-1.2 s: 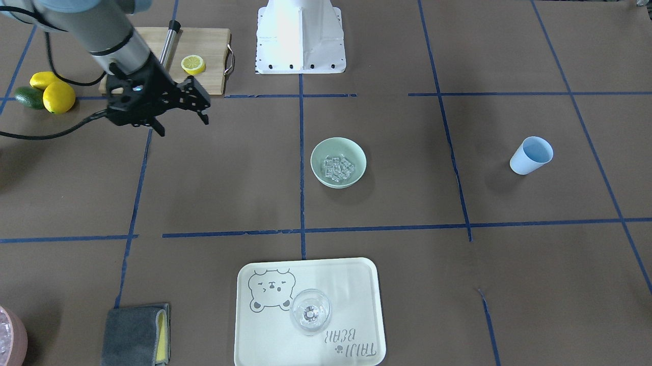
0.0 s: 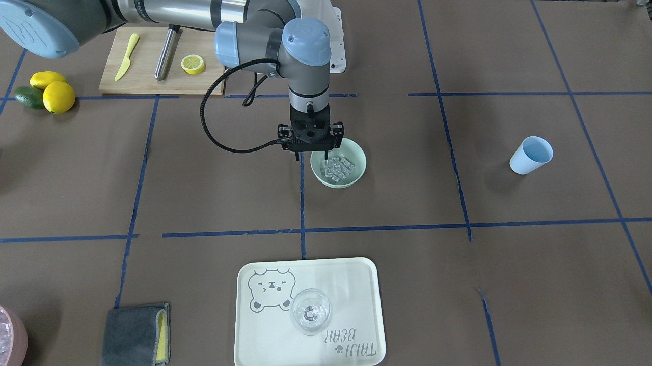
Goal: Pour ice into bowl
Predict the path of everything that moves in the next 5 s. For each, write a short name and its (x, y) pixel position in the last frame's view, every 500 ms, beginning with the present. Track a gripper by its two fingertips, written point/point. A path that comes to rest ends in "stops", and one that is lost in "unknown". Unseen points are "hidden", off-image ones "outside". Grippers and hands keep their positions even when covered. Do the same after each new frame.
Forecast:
green bowl of ice: (338, 163) (338, 163) (338, 163) (338, 163) (342, 156) (295, 151) (242, 146) (174, 149) (105, 151) (69, 156) (62, 164)
robot's right gripper: (326, 158)/(299, 160) (325, 161)/(300, 163) (315, 165)/(306, 166) (314, 166)/(312, 166) (318, 162)/(316, 162) (284, 151)/(282, 151) (212, 155)/(209, 155) (128, 158)/(126, 159) (64, 157)/(62, 157) (25, 166)/(23, 167) (21, 176)/(19, 176)

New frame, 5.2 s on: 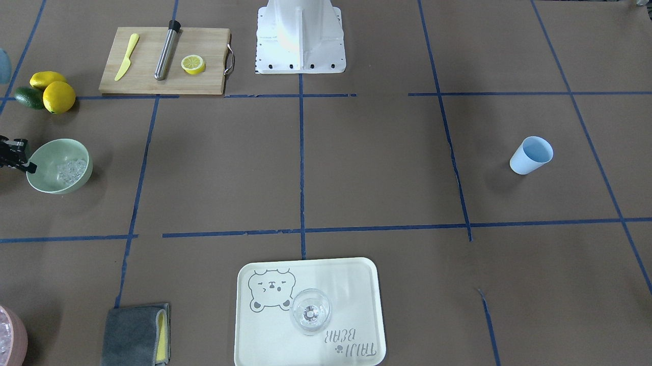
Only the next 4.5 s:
robot's right gripper: (22, 178)/(20, 179) (22, 180)/(20, 180) (23, 180)/(19, 181) (33, 177)/(4, 184) outside outside outside outside stops

